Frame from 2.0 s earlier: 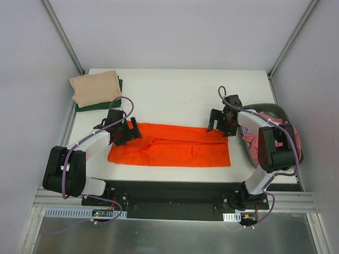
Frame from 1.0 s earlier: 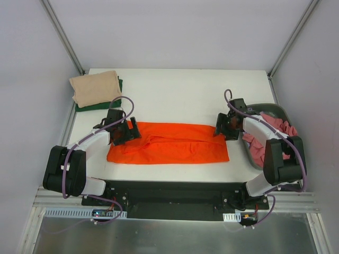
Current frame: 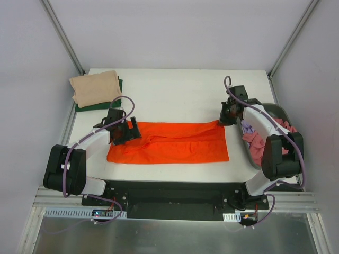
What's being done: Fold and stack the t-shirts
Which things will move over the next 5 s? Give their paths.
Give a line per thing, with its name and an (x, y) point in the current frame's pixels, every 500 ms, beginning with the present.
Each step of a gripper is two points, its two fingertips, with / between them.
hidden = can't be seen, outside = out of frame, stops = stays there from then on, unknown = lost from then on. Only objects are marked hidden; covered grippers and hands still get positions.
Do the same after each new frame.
orange t-shirt: (169, 143) (169, 143) (169, 143) (169, 143) (169, 142) (173, 140) (178, 137) (173, 138) (174, 132) (176, 128) (176, 127)
robot's left gripper: (125, 142)/(141, 136) (124, 141)/(140, 136) (124, 141)/(140, 136) (124, 141)/(140, 136) (124, 141)/(140, 135) (125, 140)/(141, 135) (138, 121)/(153, 115) (162, 96)/(172, 88) (179, 88)/(187, 78) (176, 83)/(184, 73) (163, 92)/(177, 88)
robot's right gripper: (219, 125)/(219, 125) (223, 132)/(224, 132) (216, 128)/(231, 130) (199, 128)/(213, 130) (213, 124)/(228, 128) (202, 124)/(217, 125) (195, 141)/(211, 142) (171, 171)/(185, 166) (162, 168)/(176, 162) (171, 153)/(187, 147) (201, 148)/(218, 148)

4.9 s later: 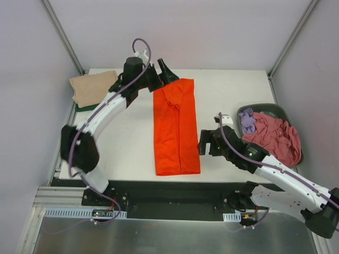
orange t-shirt: (176, 127) (176, 127) (176, 127) (176, 127) (176, 127) (175, 131) (175, 126) (175, 120) (175, 117) stops
robot's left gripper: (166, 85)/(179, 79) (148, 166)/(162, 164) (155, 173)/(160, 172) (158, 171)/(159, 171) (158, 171)/(158, 171) (159, 180)/(160, 180) (162, 161)/(162, 161) (158, 136)/(159, 136) (158, 122)/(159, 122) (159, 120)/(159, 120) (151, 120)/(165, 117)
robot's right gripper: (198, 146)/(216, 145) (199, 157)/(215, 156) (197, 162)/(214, 160) (196, 169)/(210, 168) (193, 171)/(198, 170) (195, 179)/(195, 179) (194, 158)/(194, 158) (193, 131)/(193, 131) (194, 119)/(194, 119) (194, 116)/(194, 116) (191, 114)/(199, 114)

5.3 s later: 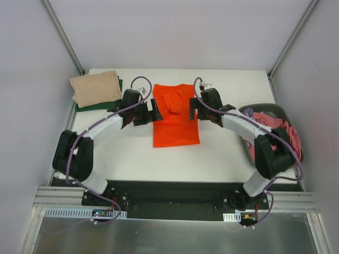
orange t-shirt: (175, 116) (175, 116) (175, 116) (175, 116) (175, 117) (175, 127) (174, 137) (175, 142) (175, 135) (176, 130) (176, 130)
robot's left gripper: (148, 122)/(163, 118) (146, 145)/(160, 140) (153, 144)/(158, 142) (157, 144)/(158, 144) (157, 145)/(158, 145) (153, 147)/(153, 146) (149, 149)/(149, 149) (148, 138)/(148, 138) (151, 120)/(152, 120) (157, 115)/(157, 115) (148, 115)/(163, 109)
robot's right gripper: (191, 115)/(207, 114) (192, 138)/(207, 141) (191, 138)/(206, 143) (193, 139)/(203, 143) (196, 145)/(196, 145) (195, 159)/(195, 159) (197, 163)/(197, 163) (198, 146)/(198, 146) (201, 126)/(201, 126) (201, 119)/(201, 119) (197, 113)/(208, 120)

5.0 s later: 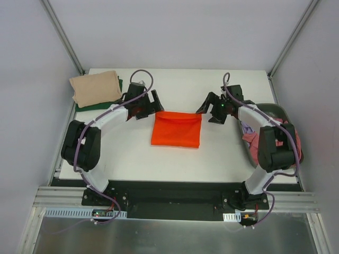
orange t-shirt: (176, 130) (176, 130) (177, 129) (178, 131) (178, 133) (178, 133) (175, 131) (168, 127) (143, 108) (118, 88) (111, 77)
robot's left gripper: (149, 115)/(164, 109) (163, 120)/(176, 114) (163, 116)/(176, 111) (156, 125)/(170, 120) (146, 128)/(161, 124) (153, 134)/(167, 130) (163, 133)/(166, 133) (152, 125)/(152, 125) (125, 102)/(125, 102) (106, 78)/(106, 79) (103, 70)/(103, 70)
robot's right gripper: (197, 113)/(208, 120) (184, 117)/(195, 123) (182, 112)/(193, 119) (184, 114)/(195, 121) (198, 126)/(211, 129) (208, 139)/(222, 141) (208, 141)/(222, 142) (211, 140)/(226, 142) (218, 137)/(234, 140) (220, 137)/(236, 141) (220, 138)/(236, 142)

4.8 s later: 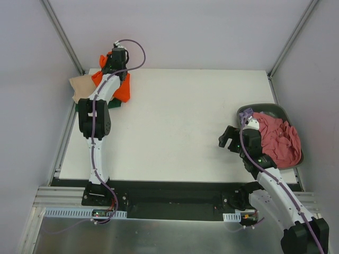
orange t-shirt: (112, 79) (110, 75) (100, 65) (105, 71) (108, 72) (106, 80) (103, 82) (101, 84) (100, 84) stops
robot's left gripper: (103, 69)/(103, 70) (101, 66)/(102, 66) (94, 57)/(95, 57) (101, 61)/(102, 61) (104, 60)/(105, 60) (96, 71)/(97, 72) (91, 79)/(91, 79) (83, 81)/(97, 82) (88, 80)/(106, 79) (94, 78)/(111, 75) (86, 90)/(101, 82)

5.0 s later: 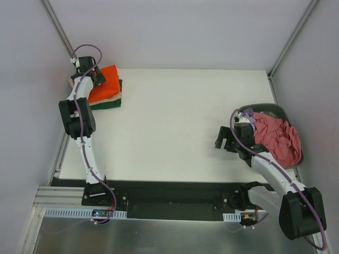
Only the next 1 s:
robot's left gripper: (87, 90)/(101, 82) (99, 73)/(116, 69) (116, 112)/(134, 110)

